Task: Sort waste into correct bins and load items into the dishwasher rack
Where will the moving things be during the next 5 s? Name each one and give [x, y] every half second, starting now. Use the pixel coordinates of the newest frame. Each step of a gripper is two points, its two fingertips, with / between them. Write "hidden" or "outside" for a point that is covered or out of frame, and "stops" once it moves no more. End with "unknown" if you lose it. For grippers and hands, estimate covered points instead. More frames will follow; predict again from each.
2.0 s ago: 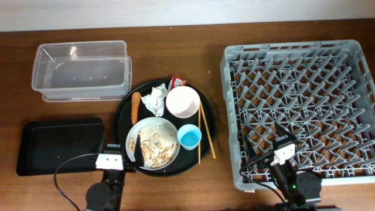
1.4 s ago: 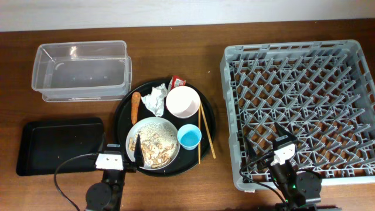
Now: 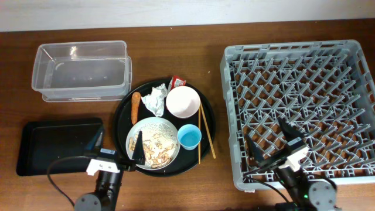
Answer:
blue cup: [189, 137] [189, 137] [189, 137] [188, 136] [184, 135] [173, 87] [179, 92] [179, 93] [179, 93] [216, 85] [272, 118]
robot's left gripper: [104, 124]/[139, 130] [120, 86]/[154, 95] [159, 105]/[183, 114] [172, 128]/[186, 132] [175, 131]/[175, 131] [163, 84]/[163, 84] [171, 87]/[171, 87] [171, 88]/[171, 88] [174, 89]/[174, 89] [164, 78]/[170, 85] [160, 77]/[170, 83]
robot's right gripper: [249, 134]/[280, 118] [244, 103]/[271, 95] [228, 101]/[250, 96] [229, 101]/[250, 96] [229, 101]/[250, 96] [222, 90]/[236, 80] [188, 110]/[193, 84] [180, 107]/[186, 85] [180, 104]/[183, 83] [227, 83]/[237, 73] [289, 114]/[303, 121]

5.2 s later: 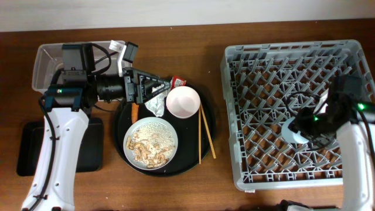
pink bowl: [183, 102] [183, 102] [183, 102] [189, 94] [195, 85] [241, 78] [313, 72] [317, 71] [302, 81] [290, 94] [289, 94]
robot's left gripper: [160, 77]/[170, 83] [158, 76]/[169, 82] [131, 79]/[154, 80] [89, 88]/[124, 84] stops
robot's right gripper: [293, 127]/[307, 135] [269, 100]/[291, 106] [200, 98]/[215, 95] [195, 98]/[203, 98] [200, 96]/[201, 96] [291, 72]/[292, 72] [336, 75]/[336, 75] [328, 75]/[328, 75] [300, 76]/[312, 75] [245, 85]/[264, 82] [204, 127]/[214, 123]

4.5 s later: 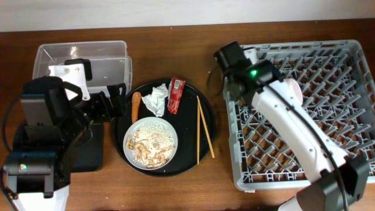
wooden chopstick: [206, 127] [206, 127] [211, 124] [231, 110] [243, 104] [238, 116] stops
wooden chopstick: [198, 132] [198, 132] [198, 132] [197, 132] [197, 132] [197, 132] [197, 132] [204, 126] [219, 107] hidden hidden
robot's right gripper: [239, 88]/[256, 84] [203, 129]/[213, 125] [207, 137]/[207, 137] [231, 86]/[232, 86] [236, 103]/[250, 102] [194, 113]/[211, 111] [193, 130]/[200, 130] [198, 132]/[198, 132] [243, 86]/[243, 86] [238, 95]/[256, 94] [247, 109]/[281, 103]

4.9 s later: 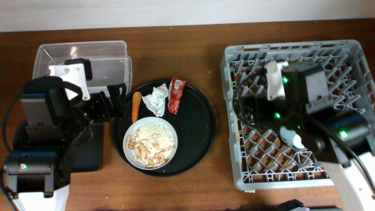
red wrapper: [176, 95] [176, 95] [176, 95] [176, 95] [176, 95] [176, 95] [176, 95] [176, 95] [176, 95] [176, 95] [162, 90]
robot's left gripper: [88, 88]/[123, 84] [88, 88]/[123, 83] [88, 88]/[123, 83] [88, 88]/[123, 84] [88, 88]/[123, 83] [98, 79]/[132, 76] [154, 90]/[178, 91] [176, 96]/[187, 99] [173, 93]/[186, 96] [170, 91]/[183, 95] [176, 86]/[176, 86]
robot's right gripper: [239, 105]/[272, 98] [284, 107]/[327, 103] [286, 122]/[322, 125] [272, 123]/[304, 125] [270, 126]/[301, 127] stops

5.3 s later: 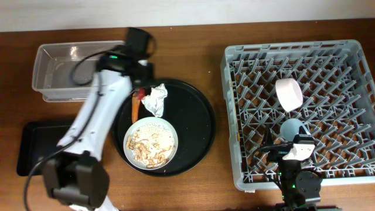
red wrapper: [141, 82] [93, 60] [108, 72] [110, 73] [112, 73] [112, 73] hidden hidden [112, 73] stops
crumpled white napkin: [155, 100] [155, 100] [155, 100] [155, 100] [154, 96] [115, 68] hidden hidden [114, 73] hidden [114, 73]
carrot: [135, 108] [135, 108] [135, 108] [135, 108] [135, 108] [135, 108] [135, 108] [135, 108] [135, 108] [132, 99] [101, 119]
robot's left gripper: [137, 78]/[137, 78] [90, 53]/[90, 53] [95, 63]/[114, 57] [147, 93]/[162, 94] [156, 101]/[156, 101] [101, 53]/[103, 53] [107, 75]/[126, 73] [128, 105]/[143, 104] [131, 110]/[143, 109] [135, 99]/[139, 99] [104, 122]/[108, 121]

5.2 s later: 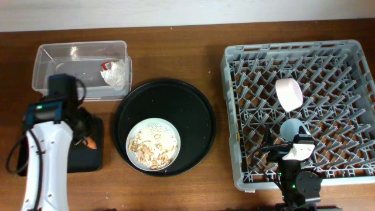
carrot: [82, 136] [83, 162] hidden [83, 162] stops
grey plate with food scraps: [153, 144] [153, 144] [153, 144] [153, 144] [153, 144] [152, 143] [144, 135] [119, 128] [97, 133] [91, 131] [86, 128]
robot's left gripper: [80, 137]/[84, 134] [83, 161]/[91, 144] [144, 120]/[158, 119] [178, 149]/[186, 152] [177, 151]/[182, 154] [177, 155]/[177, 155] [170, 140]/[170, 140] [143, 125]/[143, 125] [124, 119]/[124, 119] [107, 112]/[107, 112] [87, 118]/[87, 118]

